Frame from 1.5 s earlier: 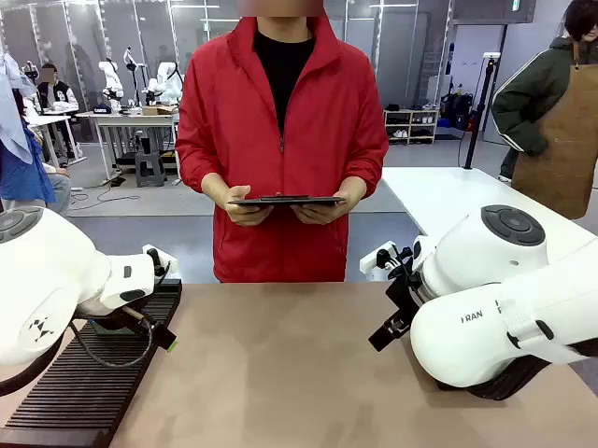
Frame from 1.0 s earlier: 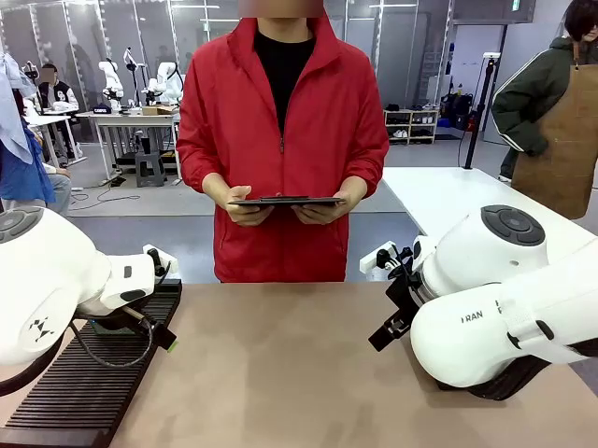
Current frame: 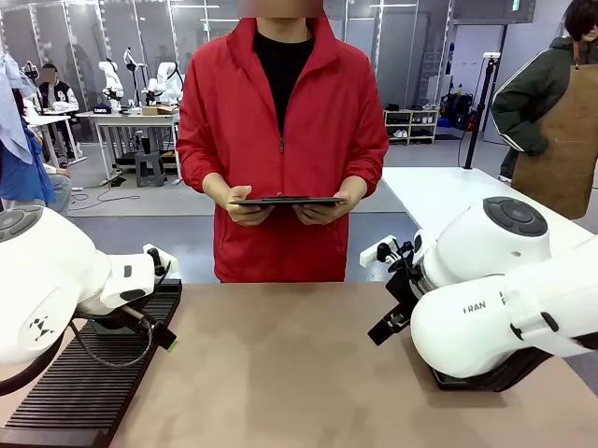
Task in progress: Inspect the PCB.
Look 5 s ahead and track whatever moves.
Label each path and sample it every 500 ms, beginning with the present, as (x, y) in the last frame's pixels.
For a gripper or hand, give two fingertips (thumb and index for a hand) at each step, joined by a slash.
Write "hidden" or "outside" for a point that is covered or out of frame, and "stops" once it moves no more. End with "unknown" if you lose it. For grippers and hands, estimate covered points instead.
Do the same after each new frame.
robot's left gripper: (174, 346)/(143, 325) (176, 328)/(147, 309) (124, 294)/(112, 291) (8, 287)/(27, 301) outside outside outside outside outside outside (9, 307)/(16, 264)
robot's right gripper: (406, 316)/(374, 340) (414, 294)/(379, 312) (443, 289)/(415, 288) (508, 306)/(505, 277) (592, 333)/outside outside stops

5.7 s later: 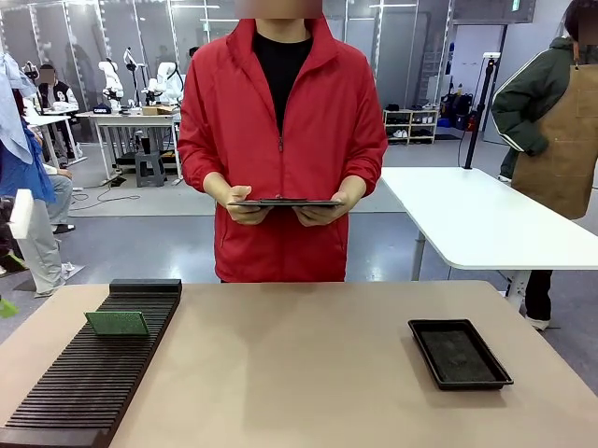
green circuit board: (117, 323) (117, 323) (117, 323) (117, 323) (117, 323) (117, 323) (117, 323) (118, 310) (110, 284) (117, 280) (121, 281)
robot's left gripper: (13, 315)/(25, 271) (55, 316)/(69, 276) (74, 318)/(88, 281) (85, 332)/(98, 296) (90, 333)/(97, 314) (95, 327)/(95, 326) (95, 327)/(96, 326) (94, 322)/(95, 321) (83, 289)/(84, 287) (106, 301)/(106, 300) (105, 304)/(106, 303)

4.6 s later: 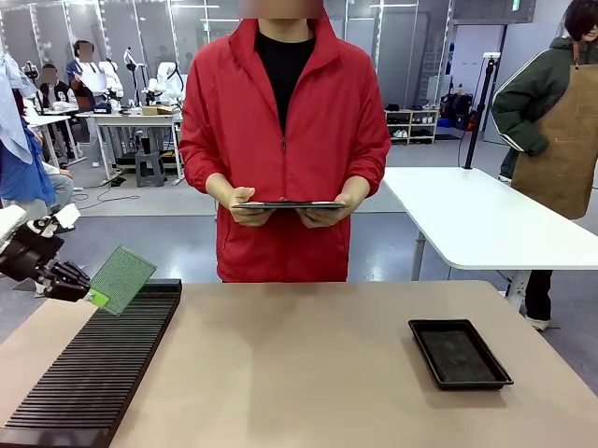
green circuit board: (120, 280) (121, 282) (151, 274) (171, 250) (180, 246) (187, 248) (192, 249) stops
clipboard with white paper: (291, 204) (291, 205) (291, 205) (291, 205) (292, 205) (294, 205) (297, 205) (297, 207) (302, 206) stops
red pen: (282, 199) (283, 199) (282, 199) (284, 200) (286, 199) (289, 199) (291, 199) (292, 202) (296, 203) stops
hand on the left: (253, 190)/(264, 211) (254, 190)/(264, 211) (254, 190)/(264, 211) (255, 191)/(266, 212) (257, 191)/(268, 212) (260, 191)/(270, 211) (262, 190)/(272, 211) (262, 192)/(274, 214) (264, 192)/(275, 215) (266, 190)/(278, 215) (265, 201)/(275, 217)
hand on the right: (335, 200)/(307, 211) (336, 200)/(307, 211) (336, 200)/(307, 211) (337, 200)/(308, 212) (339, 200)/(310, 213) (341, 200)/(312, 213) (342, 200)/(314, 213) (342, 201)/(320, 217) (345, 199)/(326, 216) (348, 199)/(329, 216) (330, 198)/(326, 215)
robot's left gripper: (104, 303)/(105, 302) (106, 304)/(106, 303) (143, 302)/(143, 302) (167, 263)/(168, 264) (190, 258)/(190, 259) stops

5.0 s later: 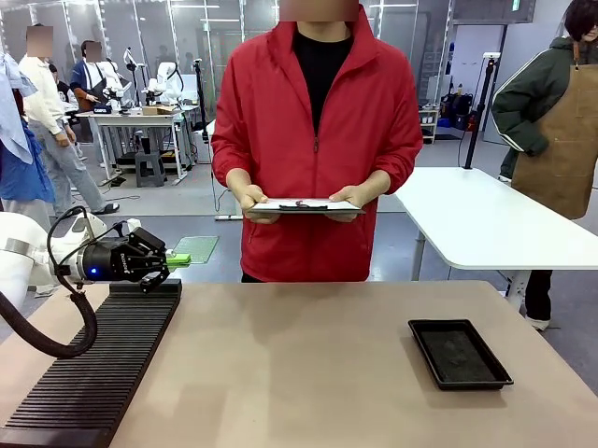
green circuit board: (192, 249) (192, 249) (193, 249) (193, 249) (195, 246) (197, 240) (206, 227) (247, 183) (287, 139) (300, 130) (307, 131)
clipboard with white paper: (305, 206) (319, 203) (315, 202) (312, 202) (310, 205) (309, 210) (308, 214) (306, 211) stops
red pen: (300, 203) (312, 200) (309, 199) (306, 199) (304, 203) (303, 210) (302, 215) (300, 211) stops
hand on the left: (265, 201)/(275, 217) (250, 197)/(266, 211) (228, 214)/(244, 227) (205, 232)/(222, 244) (197, 236)/(214, 247) (199, 230)/(217, 242) (207, 217)/(224, 229) (237, 174)/(248, 185) (267, 131)/(273, 140) (278, 123)/(283, 129) (285, 125)/(291, 126)
hand on the right: (330, 198)/(326, 215) (341, 197)/(338, 214) (337, 195)/(334, 211) (332, 193)/(330, 209) (331, 195)/(331, 211) (333, 199)/(334, 216) stops
robot's left gripper: (192, 259)/(192, 261) (192, 259)/(192, 261) (192, 259)/(192, 261) (192, 259)/(192, 261) (192, 259)/(192, 261) (189, 251)/(192, 269) (183, 242)/(189, 278) stops

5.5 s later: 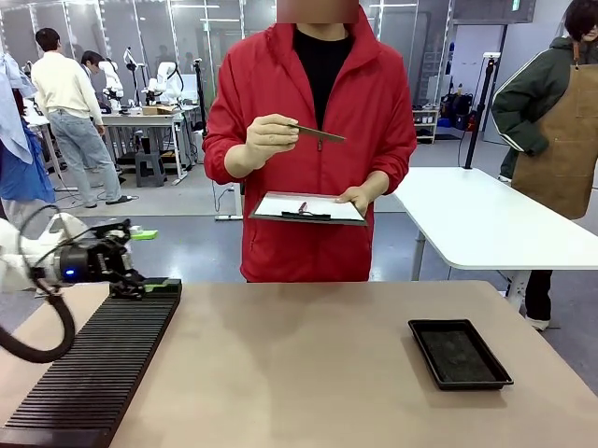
green circuit board: (313, 132) (315, 124) (316, 115) (326, 165) (334, 205) (330, 206) (328, 208) (331, 210) (335, 212) (339, 212) (344, 211)
clipboard with white paper: (308, 208) (311, 206) (317, 207) (318, 214) (319, 221) (314, 223) (312, 225) (315, 225) (318, 226) (321, 225) (323, 224)
red pen: (303, 207) (305, 204) (310, 205) (312, 214) (312, 221) (308, 223) (307, 225) (309, 226) (312, 227) (315, 227) (318, 226)
hand on the left: (292, 126)/(298, 122) (290, 121)/(296, 116) (292, 127)/(303, 136) (314, 163)/(310, 179) (331, 193)/(314, 214) (328, 195)/(308, 217) (328, 197)/(305, 218) (331, 198)/(309, 218) (335, 200)/(313, 218) (338, 200)/(318, 218) (341, 199)/(323, 218)
hand on the right: (336, 201)/(340, 216) (337, 199)/(341, 217) (343, 199)/(343, 217) (344, 206)/(344, 224) (345, 212)/(345, 229) (339, 212)/(339, 229) (339, 212)/(339, 229) (345, 211)/(345, 230) (351, 210)/(351, 231) (355, 208)/(356, 230) (359, 206)/(359, 228)
robot's left gripper: (152, 237)/(163, 280) (6, 277)/(28, 328) outside stops
robot's right gripper: outside outside outside outside outside outside outside (569, 296)/(586, 240) (444, 253)/(446, 191) (378, 253)/(374, 193) (336, 238)/(333, 206)

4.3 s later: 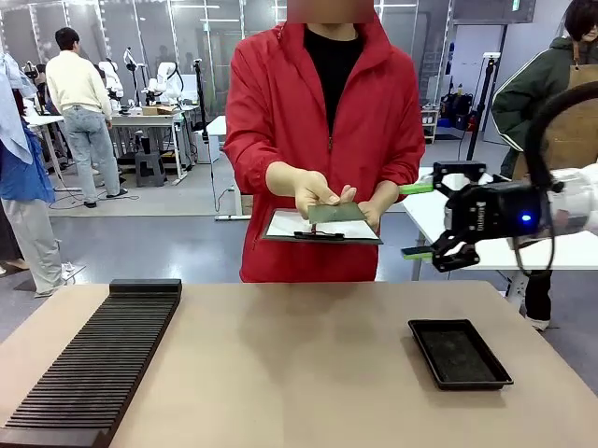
green circuit board: (336, 213) (342, 212) (347, 211) (349, 211) (350, 209) (350, 210) (350, 210) (350, 210) (350, 210) (385, 226) (420, 241)
hand on the left: (337, 201)/(316, 218) (340, 200)/(321, 218) (343, 199)/(326, 218) (346, 199)/(327, 218) (348, 197)/(327, 217) (348, 198)/(328, 217) (349, 198)/(328, 217) (343, 178)/(336, 225) (326, 175)/(340, 233) (324, 187)/(329, 227) (321, 198)/(318, 220)
hand on the right: (354, 209)/(355, 231) (357, 207)/(358, 229) (360, 205)/(360, 227) (360, 204)/(360, 226) (361, 203)/(361, 225) (361, 203)/(361, 225) (361, 204)/(360, 226) (356, 205)/(354, 226) (345, 209)/(342, 231) (346, 207)/(344, 227) (347, 205)/(347, 223)
robot's right gripper: (400, 254)/(397, 193) (352, 250)/(347, 192) (334, 237)/(332, 213) (331, 226)/(330, 215) (332, 218)/(332, 216) (332, 219)/(332, 217) (332, 219)/(332, 217) (332, 219)/(332, 217) (332, 219)/(332, 217) (332, 219)/(332, 217) (343, 222)/(343, 221)

